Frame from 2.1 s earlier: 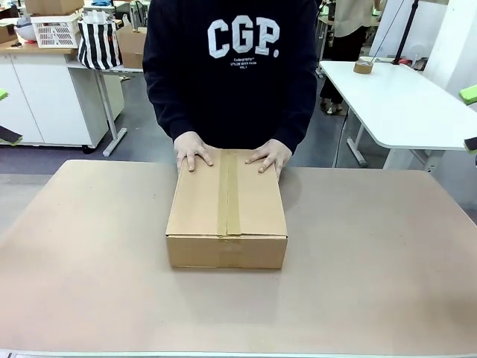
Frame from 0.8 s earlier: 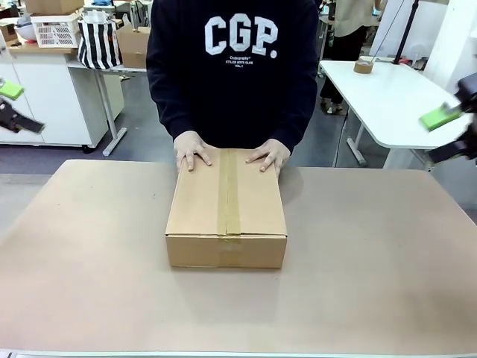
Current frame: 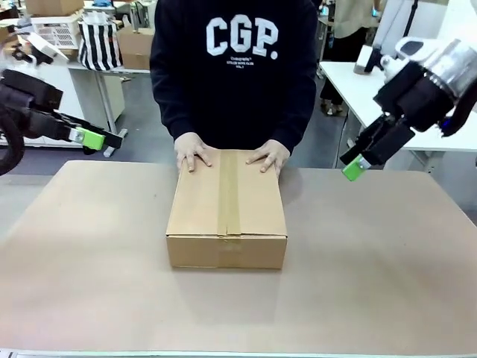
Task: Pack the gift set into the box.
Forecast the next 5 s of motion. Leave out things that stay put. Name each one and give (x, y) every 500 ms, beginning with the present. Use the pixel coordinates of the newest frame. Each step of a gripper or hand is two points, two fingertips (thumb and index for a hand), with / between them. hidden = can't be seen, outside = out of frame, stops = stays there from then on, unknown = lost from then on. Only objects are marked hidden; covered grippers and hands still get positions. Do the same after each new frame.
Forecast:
hand on the right: (253, 151)/(246, 163) (252, 151)/(245, 162) (252, 151)/(246, 162) (253, 151)/(246, 162) (253, 151)/(246, 162) (253, 151)/(246, 162) (253, 151)/(246, 162) (253, 151)/(246, 162) (261, 146)/(256, 156) (282, 135)/(282, 143) (303, 125)/(307, 129)
robot's left gripper: (101, 144)/(121, 141) (128, 137)/(139, 126) (181, 184)/(187, 158) (183, 192)/(187, 166) (196, 220)/(200, 191) (201, 214)/(202, 185) (205, 215)/(206, 189) stops
robot's right gripper: (343, 164)/(345, 175) (304, 139)/(307, 160) (252, 153)/(265, 183) (258, 157)/(266, 184) (258, 185)/(259, 206) stops

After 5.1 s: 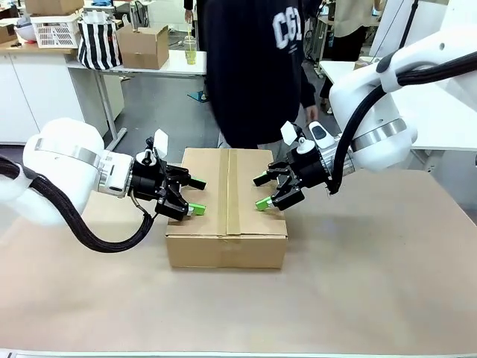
brown packing tape roll: (363, 67) (363, 67) (363, 67) hidden (228, 63) (241, 64) (242, 70) (230, 86) (226, 105) (226, 124) (231, 148)
hand on the left: outside outside outside (269, 126)/(264, 137) (234, 56)/(234, 85) (236, 47)/(242, 54) (242, 53)/(248, 50) (229, 68)/(232, 70) (222, 100)/(225, 108) (225, 153)/(228, 165) (234, 226)/(233, 241)
hand on the right: (307, 122)/(312, 126) outside outside outside (236, 55)/(233, 63) (249, 55)/(238, 66) (246, 61)/(230, 74) (228, 71)/(223, 84) (218, 83)/(228, 97) (220, 106)/(234, 120) (224, 138)/(239, 149)

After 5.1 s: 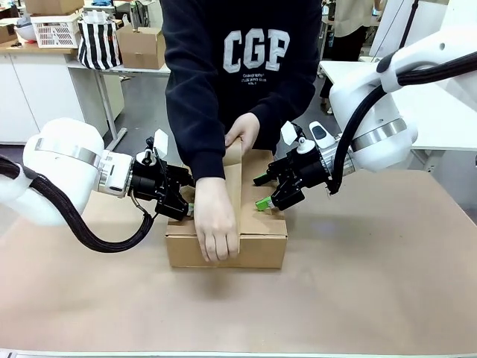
brown packing tape roll: (232, 153) (232, 154) (232, 156) (231, 147) (230, 139) (230, 133) (230, 128) (229, 129) (229, 139) (229, 146) (227, 148)
hand on the left: (236, 240)/(234, 257) (235, 250)/(231, 267) (234, 259)/(229, 278) (229, 180)/(229, 207) (227, 135)/(231, 165) (228, 129)/(232, 156) (228, 125)/(233, 149) (230, 128)/(232, 153) (233, 139)/(236, 161) (234, 145)/(236, 162) (230, 148)/(237, 162)
hand on the right: (225, 144)/(240, 155) (226, 144)/(240, 156) (228, 144)/(240, 157) (223, 132)/(237, 146) (222, 123)/(236, 137) (224, 119)/(236, 131) (226, 117)/(236, 127) (225, 120)/(235, 129) (227, 134)/(236, 142) (226, 139)/(235, 147) (224, 143)/(234, 150)

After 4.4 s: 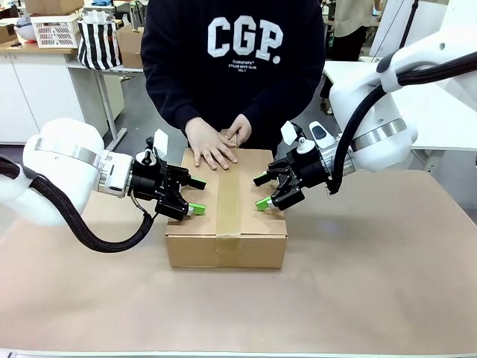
brown packing tape roll: (229, 145) (228, 147) (237, 146) (248, 144) hidden hidden hidden hidden hidden hidden hidden
hand on the right: (227, 138)/(236, 147) (224, 142)/(234, 149) (230, 139)/(243, 147) (238, 133)/(253, 144) outside outside outside outside outside outside outside
robot's left gripper: (206, 211)/(206, 186) (206, 212)/(206, 186) (206, 212)/(206, 186) (206, 212)/(206, 186) (206, 211)/(206, 186) (206, 211)/(206, 186) (206, 211)/(206, 186) (206, 211)/(206, 186) (184, 203)/(185, 189) (112, 157)/(117, 158) (111, 157)/(116, 161)
robot's right gripper: (255, 185)/(257, 206) (255, 185)/(257, 206) (255, 185)/(257, 206) (255, 185)/(257, 206) (255, 185)/(257, 206) (255, 185)/(257, 206) (255, 185)/(257, 206) (255, 185)/(257, 206) (258, 182)/(255, 197) stops

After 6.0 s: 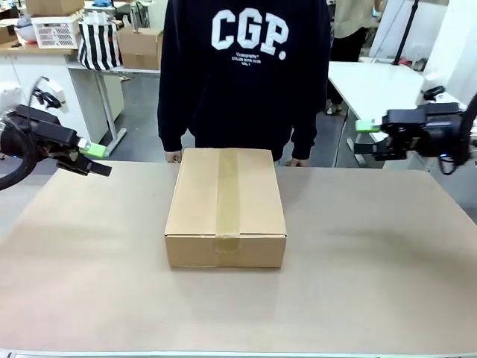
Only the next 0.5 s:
robot's right gripper: (347, 149)/(349, 127) (358, 156)/(362, 132)

